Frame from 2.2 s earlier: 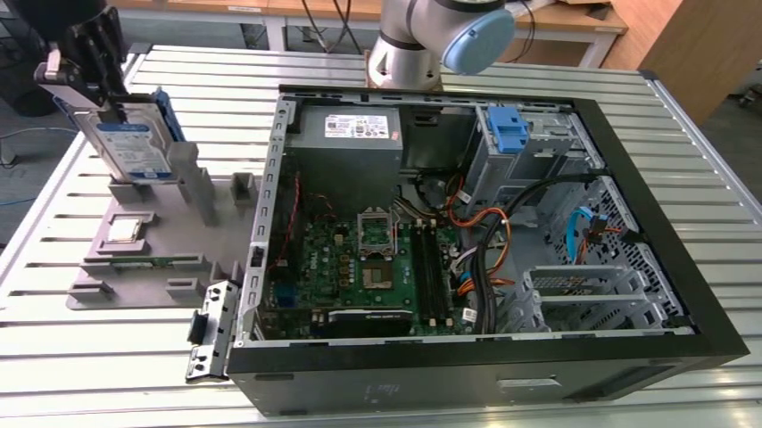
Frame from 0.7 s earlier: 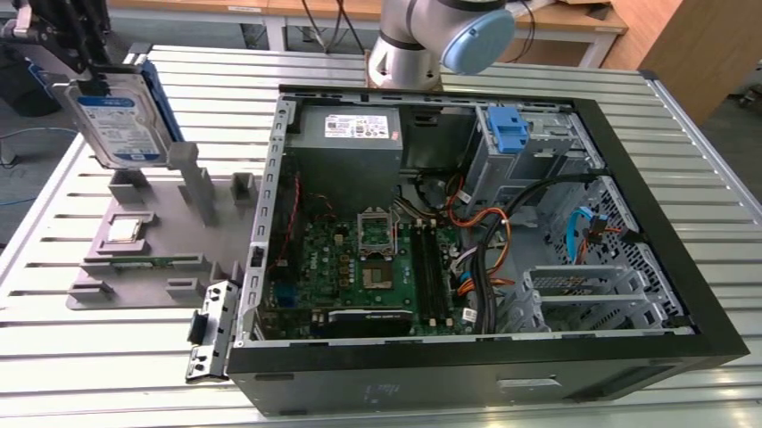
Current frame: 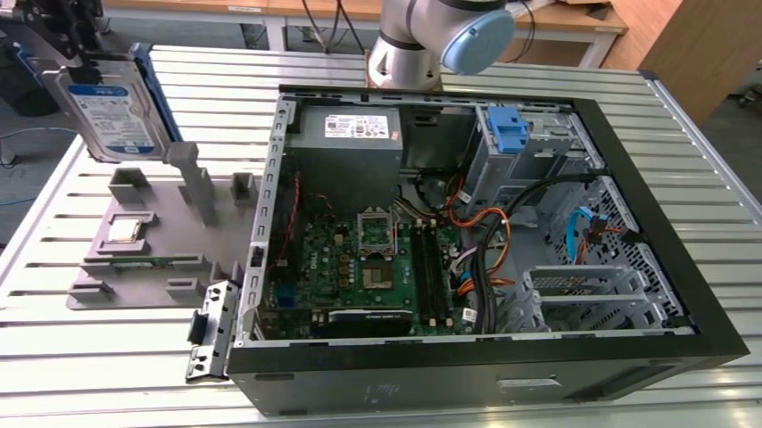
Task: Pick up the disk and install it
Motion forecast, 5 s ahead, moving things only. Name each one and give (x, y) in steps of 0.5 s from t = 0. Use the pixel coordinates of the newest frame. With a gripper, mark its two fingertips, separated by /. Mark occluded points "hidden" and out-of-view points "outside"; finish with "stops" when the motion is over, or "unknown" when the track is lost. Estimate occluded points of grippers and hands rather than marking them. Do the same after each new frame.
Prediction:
hard disk in blue caddy: (117, 108) (113, 102) (109, 96) (106, 90) (103, 86) (99, 82) (96, 77) (92, 70) (87, 63) (83, 56) (80, 50)
gripper: (97, 74)/(88, 88) (92, 67)/(83, 80) (87, 59)/(77, 72) (83, 52)/(73, 66) (81, 48)/(70, 61) (78, 43)/(67, 56) (74, 37)/(63, 50) (70, 29)/(58, 42) (64, 19)/(52, 32) (59, 9)/(46, 22) (55, 2)/(42, 15)

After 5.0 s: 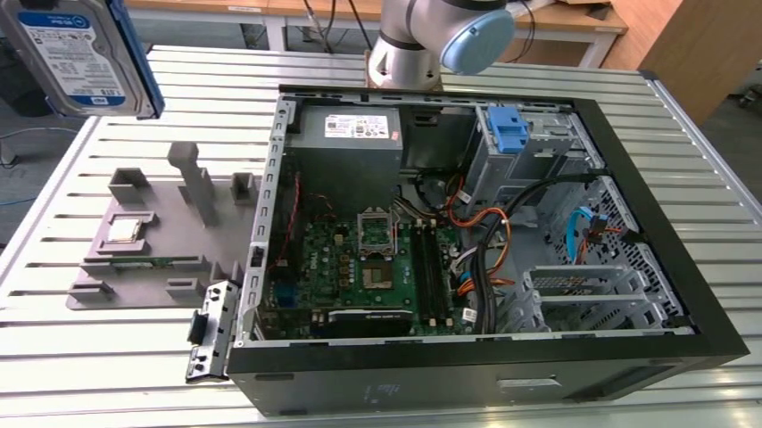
hard disk in blue caddy: (80, 50) (74, 39) (70, 32) (66, 25) (63, 19) (63, 19) (69, 19) (78, 19) (90, 20) (107, 21) (123, 21)
gripper: (55, 2)/(42, 15) outside/(34, 2) outside outside outside outside outside outside outside outside outside

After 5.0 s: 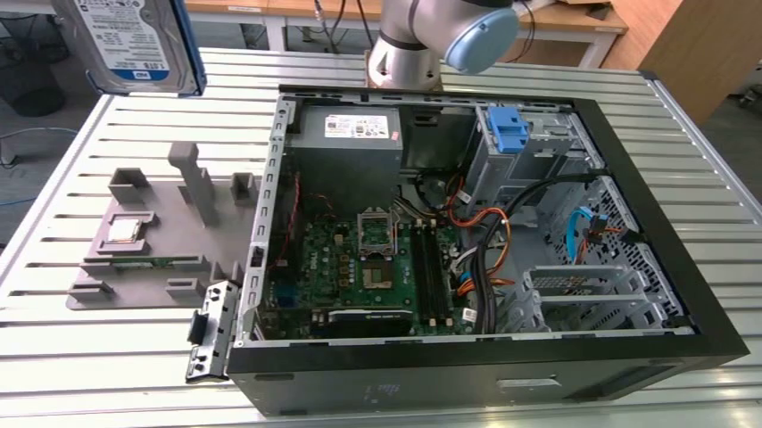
hard disk in blue caddy: (123, 21) (137, 21) (148, 22) (160, 23) (173, 23) (179, 23) (183, 24) (186, 24) (189, 24) (192, 24) (195, 24)

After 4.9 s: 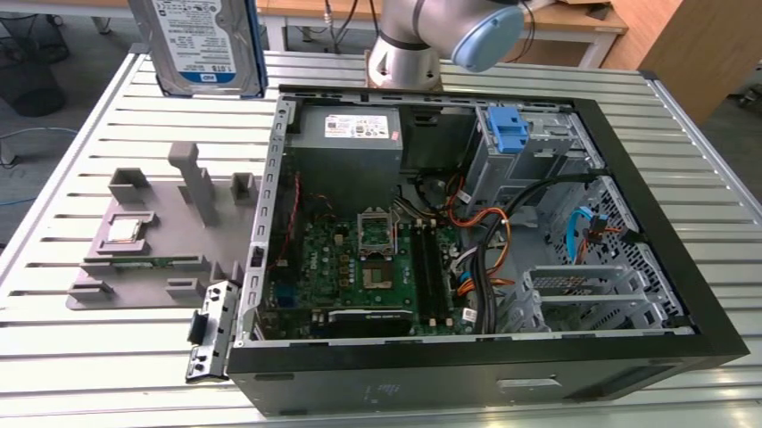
hard disk in blue caddy: (194, 24) (198, 24) (202, 24) (207, 24) (214, 24) (221, 24) (227, 24) (234, 24) (244, 24) (257, 25) (270, 25)

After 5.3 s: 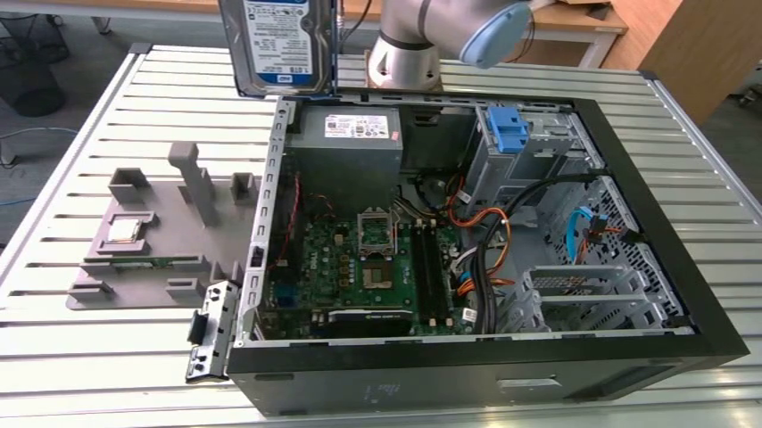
hard disk in blue caddy: (277, 25) (288, 26) (301, 26) (314, 27) (324, 27) (333, 28) (343, 29) (354, 29) (364, 29) (375, 30) (387, 30)

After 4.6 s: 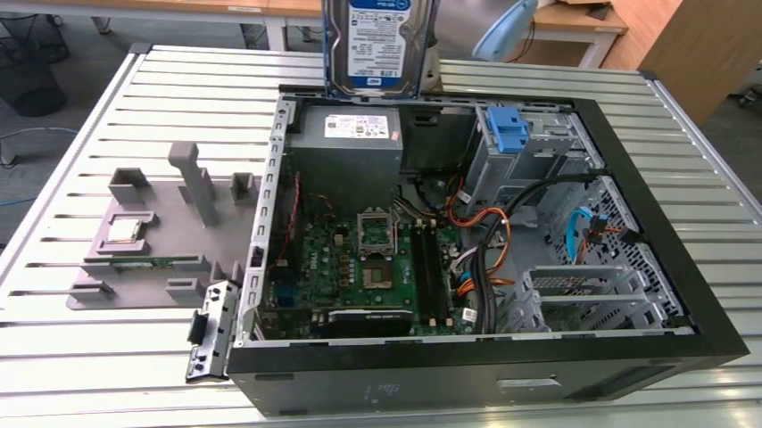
hard disk in blue caddy: (377, 30) (389, 30) (400, 30) (410, 31) (418, 31) (423, 32) (424, 33) stops
gripper: outside outside outside outside outside outside stops

